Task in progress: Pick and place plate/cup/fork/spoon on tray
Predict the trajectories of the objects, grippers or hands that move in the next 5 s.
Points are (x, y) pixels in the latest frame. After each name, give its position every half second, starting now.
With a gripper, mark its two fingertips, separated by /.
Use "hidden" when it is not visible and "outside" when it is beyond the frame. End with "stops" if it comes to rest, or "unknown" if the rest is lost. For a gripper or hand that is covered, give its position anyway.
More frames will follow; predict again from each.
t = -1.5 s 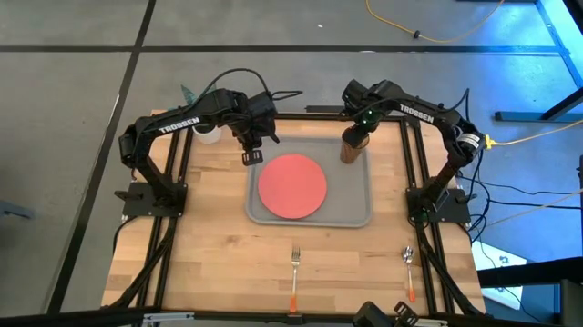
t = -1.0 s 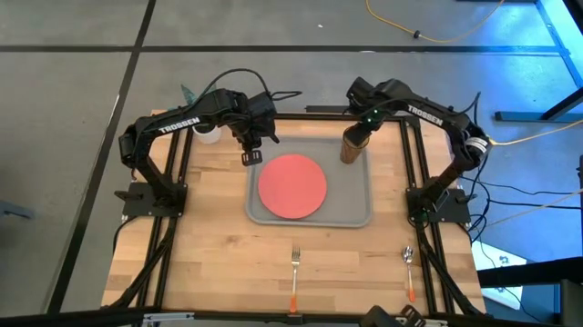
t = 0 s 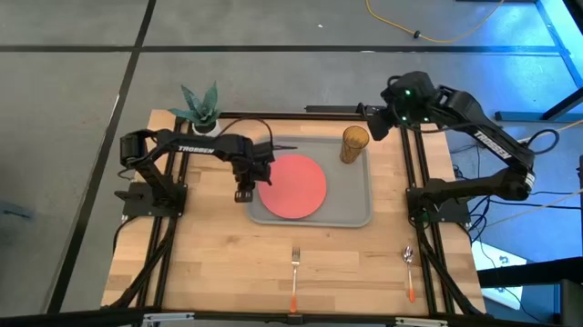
red plate: (292, 186) (296, 185) (299, 184) (302, 183) stops
robot's left gripper: (252, 192)/(252, 192) (256, 196)/(256, 196) (263, 194)/(263, 194) (271, 190)/(271, 190) (264, 185)/(264, 185) (274, 192)/(274, 193) (272, 219)/(274, 221) (275, 241)/(277, 242) (288, 265)/(289, 266) (291, 277)/(295, 279) (295, 274)/(298, 275)
robot's right gripper: (368, 118)/(372, 115) (367, 118)/(371, 115) (366, 117)/(370, 114) (366, 117)/(370, 114) (365, 120)/(368, 117) (369, 151)/(371, 146) (373, 164)/(374, 161) (376, 174)/(376, 169) (377, 178)/(377, 173) stops

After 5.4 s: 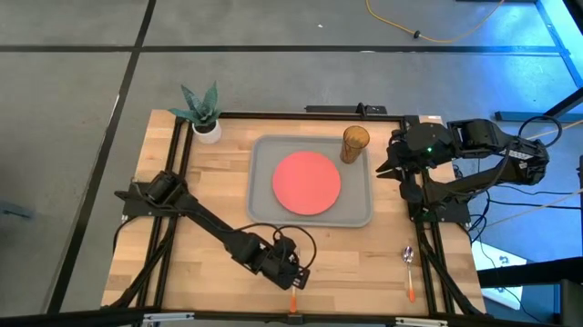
fork with orange handle: (294, 279) (294, 279) (294, 279) (294, 279) (294, 279) (294, 279) (294, 279) (293, 278) (292, 278) (283, 273) (275, 266)
robot's left gripper: (296, 273)/(299, 274) (299, 279)/(301, 280) (294, 275)/(297, 276) (294, 274)/(297, 276) (294, 273)/(297, 274) (295, 272)/(298, 274) (294, 275)/(297, 276) (291, 273)/(292, 274) (290, 272)/(290, 272) (288, 271)/(288, 271) (275, 260)/(275, 260)

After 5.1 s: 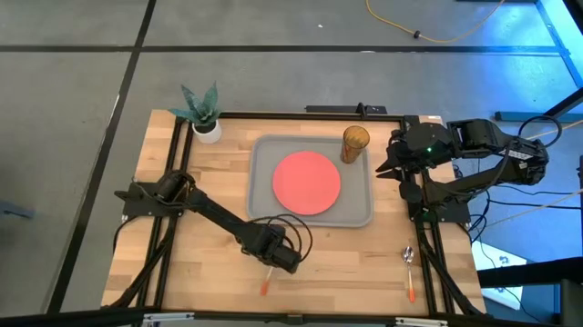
fork with orange handle: (273, 263) (276, 245) (272, 219) (264, 193) (261, 188) stops
robot's left gripper: (276, 259)/(276, 259) (278, 242)/(278, 242) (271, 215)/(271, 215) (268, 184)/(268, 184) (268, 177)/(268, 177) (263, 181)/(263, 181) (261, 182)/(261, 182) (260, 183)/(262, 183) (262, 179)/(264, 179) (267, 181)/(269, 182) (269, 182)/(269, 182)

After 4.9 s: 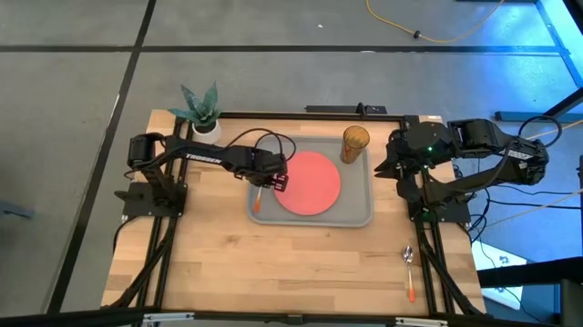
robot's left gripper: (269, 182)/(269, 182) (271, 184)/(271, 184) (273, 185)/(273, 185) (276, 179)/(276, 179) (264, 184)/(264, 184) (258, 185)/(258, 185) (257, 190)/(257, 190) stops
robot's right gripper: (375, 177)/(375, 173) (375, 177)/(375, 173) (375, 177)/(375, 173) (389, 183)/(390, 179) (409, 209)/(411, 207) (418, 245)/(421, 244) (417, 265)/(421, 264) (411, 271)/(415, 270) (408, 267)/(411, 266) stops

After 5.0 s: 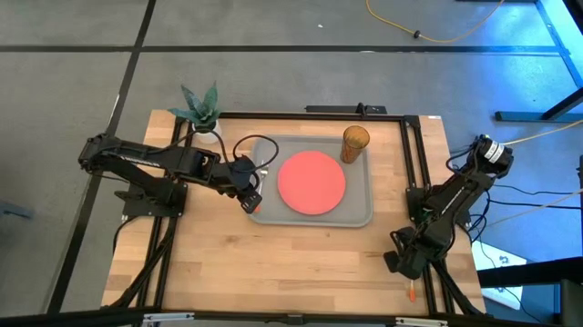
spoon with orange handle: (410, 273) (411, 273) (413, 273) (389, 267) (371, 263) stops
robot's right gripper: (409, 266)/(412, 265) (408, 264)/(412, 263) (409, 265)/(409, 265) (392, 269)/(393, 268) (370, 254)/(370, 254) (376, 248)/(377, 247) (385, 244)/(388, 242) (388, 248)/(390, 247) (384, 249)/(386, 248) stops

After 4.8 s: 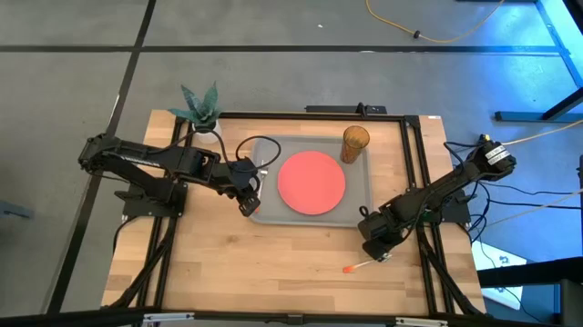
robot's left gripper: (257, 195)/(257, 195) (257, 195)/(257, 195) (257, 195)/(257, 195) (257, 195)/(257, 195) (257, 195)/(257, 195) (257, 195)/(257, 195) (257, 194)/(257, 194) (257, 195)/(257, 195) (257, 195)/(257, 195) (257, 195)/(257, 195) (262, 213)/(262, 213)
robot's right gripper: (385, 251)/(386, 250) (377, 254)/(378, 253) (372, 255)/(372, 253) (372, 263)/(371, 258) (372, 264)/(370, 259) (371, 262)/(370, 258) (362, 257)/(362, 257) (340, 249)/(340, 249) (340, 246)/(340, 246) (342, 242)/(342, 242) (352, 233)/(352, 233)

